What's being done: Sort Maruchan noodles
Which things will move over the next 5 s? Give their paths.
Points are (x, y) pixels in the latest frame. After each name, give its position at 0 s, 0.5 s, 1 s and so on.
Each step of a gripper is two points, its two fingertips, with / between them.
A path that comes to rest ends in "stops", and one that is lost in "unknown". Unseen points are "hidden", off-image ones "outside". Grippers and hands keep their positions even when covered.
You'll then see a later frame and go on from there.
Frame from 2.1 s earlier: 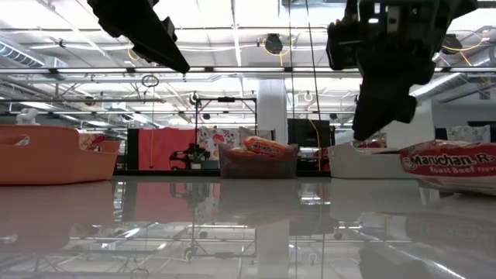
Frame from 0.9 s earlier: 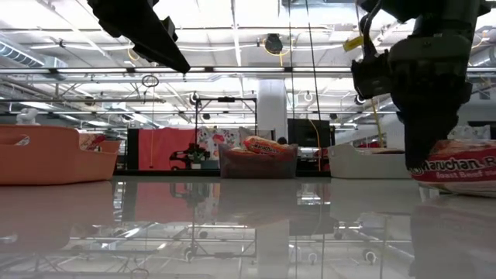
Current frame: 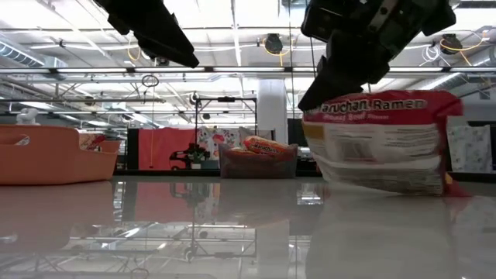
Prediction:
red and yellow roast beef ramen packet: (382, 143) (384, 165) (384, 165) (384, 165) (384, 165) (386, 165) (392, 164) (394, 164) (397, 164) (400, 163) (391, 163)
robot's left gripper: (197, 66)/(191, 54) (186, 67)/(178, 55) (184, 69)/(177, 57) (190, 62)/(185, 46) (195, 51)/(190, 32) (193, 75)/(186, 61) (205, 88)/(200, 77) (205, 86)/(199, 75) (208, 82)/(201, 72) (221, 79)/(216, 69) (235, 112)/(232, 110)
robot's right gripper: (303, 107)/(303, 107) (317, 92)/(312, 105) (374, 144)/(372, 152) (424, 132)/(413, 142) (457, 127)/(442, 138) (458, 156)/(443, 167) (469, 168)/(444, 174) (462, 158)/(438, 163) (466, 184)/(444, 193) (448, 188)/(440, 190) (444, 190)/(443, 190)

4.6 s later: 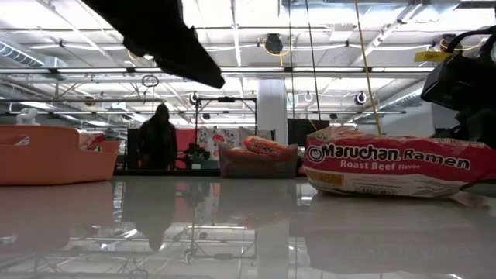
red and yellow roast beef ramen packet: (400, 163) (389, 163) (379, 163) (369, 163) (363, 159) (363, 159) (363, 159) (363, 159) (361, 159) (361, 159) (352, 157)
robot's left gripper: (222, 82)/(217, 73) (241, 119)/(240, 117) (253, 127)/(255, 125) (248, 105)/(249, 100) (229, 107)/(226, 104) (244, 140)/(242, 141) (269, 159)/(269, 163) (272, 157)/(271, 161) (272, 171)/(271, 174) (285, 170)/(285, 173) (274, 179)/(274, 179)
robot's right gripper: (450, 189)/(442, 191) (440, 189)/(440, 189) (397, 164)/(397, 164) (375, 144)/(375, 144) (367, 136)/(367, 136) stops

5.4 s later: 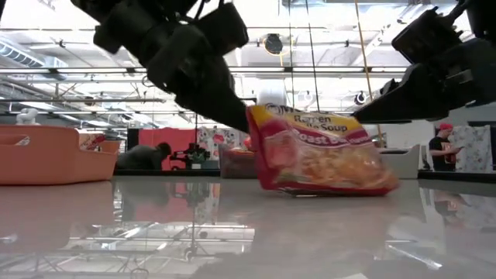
red and yellow roast beef ramen packet: (318, 152) (225, 115) (181, 91) (138, 77) (102, 89) (75, 103) (61, 102) (51, 104) (47, 115) (45, 124) (45, 124)
robot's left gripper: (259, 134)/(258, 134) (219, 77)/(219, 76) (180, 53)/(180, 53) (142, 45)/(142, 45) (109, 59)/(109, 59) (66, 76)/(66, 76) (33, 75)/(33, 75) outside outside outside outside
robot's right gripper: (357, 117)/(353, 119) (351, 118)/(349, 121) (351, 117)/(350, 122) (353, 124)/(352, 127) (353, 124)/(352, 127) (353, 125)/(352, 128) (353, 126)/(352, 129) (353, 125)/(352, 128) (353, 125)/(353, 129) (353, 125)/(352, 128) (346, 124)/(347, 127)

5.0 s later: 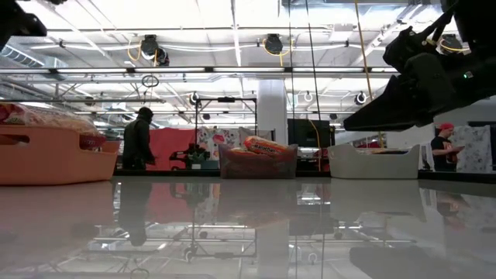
robot's left gripper: outside (75, 81)/(68, 79) (83, 118)/(79, 121) (73, 112)/(72, 116) (82, 106)/(81, 108) (136, 39)/(132, 35) (142, 36)/(137, 33) (134, 28)/(133, 28) (146, 41)/(145, 41) (144, 59)/(144, 59) (134, 63)/(134, 63)
robot's right gripper: (346, 124)/(347, 127) (345, 125)/(346, 128) (347, 128)/(347, 131) (347, 128)/(348, 131) (342, 113)/(341, 117) (331, 72)/(331, 72) (330, 50)/(330, 50) (339, 48)/(339, 48) (350, 65)/(350, 65) (352, 69)/(352, 69) (357, 83)/(357, 83)

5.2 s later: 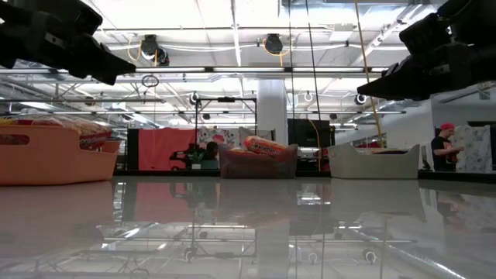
robot's left gripper: (134, 68)/(134, 68) (136, 73)/(136, 73) (134, 92)/(134, 92) (135, 92)/(135, 92) (137, 94)/(137, 94) (136, 93)/(136, 92) (137, 88)/(137, 88) (136, 81)/(136, 81) (129, 88)/(129, 88) (119, 75)/(119, 75) (106, 72)/(106, 72)
robot's right gripper: (359, 87)/(359, 87) (361, 81)/(361, 81) (370, 70)/(370, 70) (383, 72)/(383, 72) (379, 71)/(379, 71) (382, 67)/(382, 67) (390, 76)/(390, 76) (397, 73)/(397, 73) stops

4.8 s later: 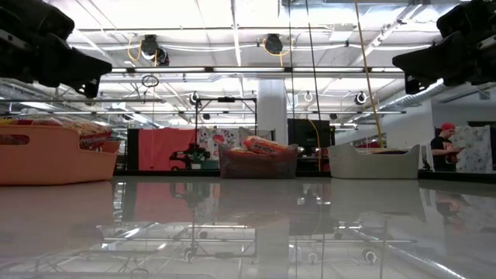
robot's left gripper: (110, 70)/(110, 70) (107, 65)/(107, 65) (106, 57)/(105, 57) (111, 62)/(111, 62) stops

